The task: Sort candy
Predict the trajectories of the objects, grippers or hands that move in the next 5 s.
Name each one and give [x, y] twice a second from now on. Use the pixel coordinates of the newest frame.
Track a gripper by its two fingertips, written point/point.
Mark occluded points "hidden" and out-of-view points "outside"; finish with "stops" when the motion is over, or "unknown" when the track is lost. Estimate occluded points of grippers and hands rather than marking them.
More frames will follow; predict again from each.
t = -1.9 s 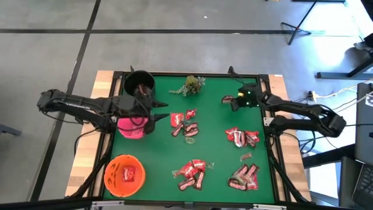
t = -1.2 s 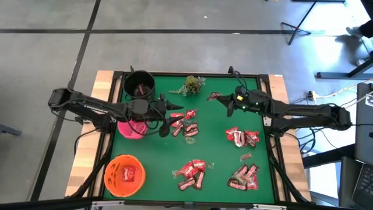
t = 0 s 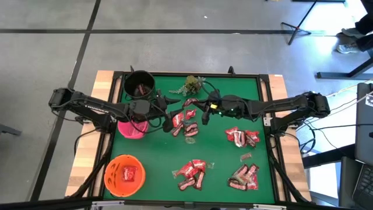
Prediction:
brown wrapped candy bar: [189, 102] [189, 102] [189, 102] [187, 99] [159, 86] [140, 78] [139, 79] [139, 88] hidden hidden [138, 90]
robot's left gripper: [181, 101]/[183, 109] [181, 102]/[183, 109] [182, 105]/[182, 106] [179, 103]/[179, 103] [154, 88]/[154, 88] [135, 85]/[135, 85] [135, 86]/[135, 86] [133, 84]/[137, 87] [155, 88]/[157, 92] [166, 99]/[167, 104] [163, 104]/[164, 110]
robot's right gripper: [193, 103]/[194, 102] [192, 104]/[192, 104] [192, 104]/[192, 104] [190, 109]/[193, 101] [195, 110]/[198, 99] [195, 109]/[198, 99] [195, 110]/[199, 100] [195, 110]/[199, 100] [195, 110]/[199, 101] [193, 115]/[197, 106] [191, 121]/[194, 112]

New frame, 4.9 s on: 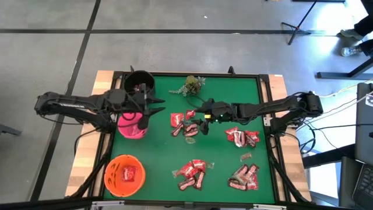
small clear-wrapped candy: [190, 140] [190, 140] [190, 140] [190, 140] [188, 137] [186, 134] [184, 130] [183, 130] [183, 130] [177, 125] [139, 118]
robot's left gripper: [164, 103]/[165, 109] [166, 110]/[165, 117] [170, 111]/[170, 121] [170, 112]/[170, 121] [170, 111]/[170, 121] [169, 111]/[170, 120] [172, 120]/[172, 129] [180, 125]/[180, 135] [180, 126]/[180, 132] [172, 124]/[172, 124] [136, 113]/[136, 113]
robot's right gripper: [191, 121]/[194, 111] [190, 124]/[194, 115] [191, 135]/[193, 125] [193, 146]/[194, 135] [194, 143]/[194, 140] [192, 140]/[192, 140] [190, 132]/[190, 132] [188, 132]/[188, 132] [188, 132]/[188, 132] [187, 136]/[187, 130] [187, 134]/[189, 124]

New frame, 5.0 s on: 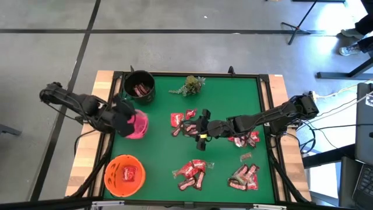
small clear-wrapped candy: [139, 118] [138, 123] [137, 126] stops
brown wrapped candy bar: [177, 130] [177, 130] [177, 130] [177, 130] [177, 130] [177, 130] [177, 130] [177, 130] [173, 127] [166, 123] [158, 118]
robot's left gripper: [136, 113]/[136, 113] [131, 114]/[132, 116] [147, 112]/[148, 119] [162, 127]/[160, 134] [169, 122]/[168, 129] [173, 123]/[173, 129] [175, 123]/[175, 132] [176, 123]/[177, 131] [175, 127]/[176, 132] [176, 125]/[176, 125] [149, 91]/[149, 91]
robot's right gripper: [187, 134]/[189, 124] [188, 134]/[190, 124] [188, 134]/[190, 124] [188, 136]/[191, 127] [192, 139]/[194, 130] [195, 133]/[197, 124] stops

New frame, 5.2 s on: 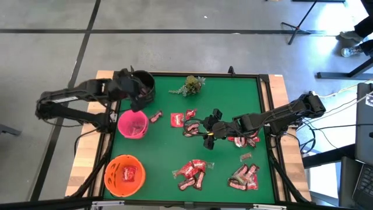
brown wrapped candy bar: [156, 117] hidden [155, 117] [155, 117] hidden hidden [146, 88] hidden [147, 90] stops
robot's left gripper: [145, 87]/[145, 87] [159, 107]/[159, 111] [158, 112]/[159, 118] [160, 114]/[160, 115] [164, 107]/[164, 107] [143, 79]/[143, 79] [141, 70]/[144, 76] [165, 104]/[164, 111] [181, 125]/[179, 132] [188, 127]/[186, 133] [188, 123]/[186, 128]
robot's right gripper: [197, 132]/[200, 123] [197, 132]/[200, 123] [197, 132]/[200, 123] [197, 132]/[200, 123] [197, 133]/[200, 124] [196, 133]/[199, 124] [196, 134]/[199, 125] [196, 131]/[199, 122] [202, 131]/[204, 121] [207, 135]/[209, 124] [207, 133]/[210, 122]

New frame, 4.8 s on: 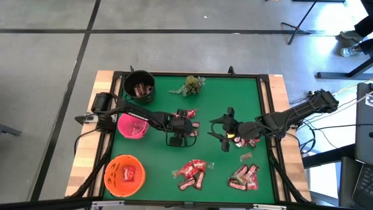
brown wrapped candy bar: [193, 125] [188, 123] [182, 120] [173, 115] [160, 109] hidden hidden hidden hidden [169, 123] [174, 124]
robot's left gripper: [187, 124]/[186, 130] [188, 127]/[188, 127] [191, 124]/[191, 124] [166, 101]/[166, 101] [157, 90]/[157, 90] [163, 106]/[163, 111] [163, 110]/[162, 117] [163, 113]/[162, 116] [165, 115]/[165, 115] [171, 113]/[171, 113] [169, 118]/[167, 124]

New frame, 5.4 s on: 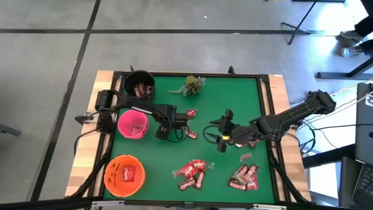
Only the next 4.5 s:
brown wrapped candy bar: hidden [175, 123] hidden hidden hidden hidden [143, 89] stops
robot's left gripper: [169, 119]/[166, 126] [169, 118]/[168, 120] [160, 98]/[160, 100] [145, 75]/[145, 78] [146, 73]/[149, 81] [165, 103]/[165, 114] [157, 114]/[157, 125] [155, 116]/[155, 127] [158, 120]/[157, 130] [158, 119]/[157, 130]
robot's right gripper: [206, 133]/[209, 123] [206, 133]/[209, 123] [206, 133]/[208, 123] [206, 133]/[208, 123] [206, 133]/[209, 123] [205, 131]/[208, 121] [198, 129]/[201, 120] [192, 138]/[196, 129] [192, 137]/[196, 129] [193, 134]/[194, 131]

